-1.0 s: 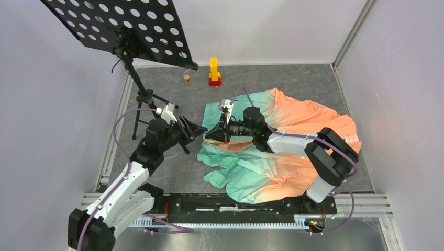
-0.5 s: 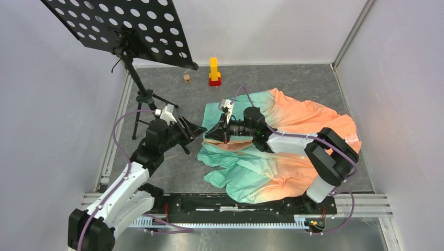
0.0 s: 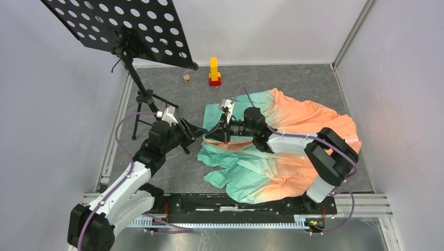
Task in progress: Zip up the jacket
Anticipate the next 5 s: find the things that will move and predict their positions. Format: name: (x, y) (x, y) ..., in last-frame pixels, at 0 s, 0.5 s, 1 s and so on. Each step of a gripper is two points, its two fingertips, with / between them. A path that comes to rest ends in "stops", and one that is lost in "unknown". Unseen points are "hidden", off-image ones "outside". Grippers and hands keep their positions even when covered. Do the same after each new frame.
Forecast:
robot's left gripper: (203, 133)/(206, 130) (205, 131)/(205, 131) (204, 133)/(204, 133) (204, 132)/(204, 132) (202, 135)/(205, 132) (205, 134)/(205, 134) (202, 136)/(202, 136) stops
robot's right gripper: (205, 136)/(205, 136) (205, 135)/(205, 135) (207, 139)/(209, 133) (207, 137)/(207, 137) (207, 137)/(207, 137) (208, 137)/(208, 136) (210, 147)/(220, 140) (204, 151)/(216, 147) (198, 153)/(210, 148) (200, 152)/(209, 148) (203, 149)/(207, 148)

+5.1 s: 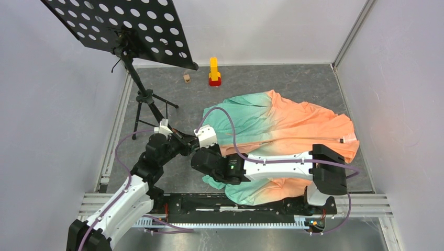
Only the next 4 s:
robot's left gripper: (204, 137)/(204, 137) (203, 138)/(203, 138) (201, 141)/(201, 141) (191, 136)/(191, 136) (189, 137)/(189, 137) (187, 139)/(187, 139) (184, 140)/(184, 140) (175, 142)/(189, 133) (145, 113)/(157, 114)
robot's right gripper: (204, 149)/(207, 148) (208, 146)/(208, 146) (215, 151)/(215, 151) (243, 146)/(243, 146) (308, 142)/(308, 142) (349, 143)/(349, 143) (345, 135)/(358, 127) (291, 103)/(314, 100) (314, 93)/(342, 90)

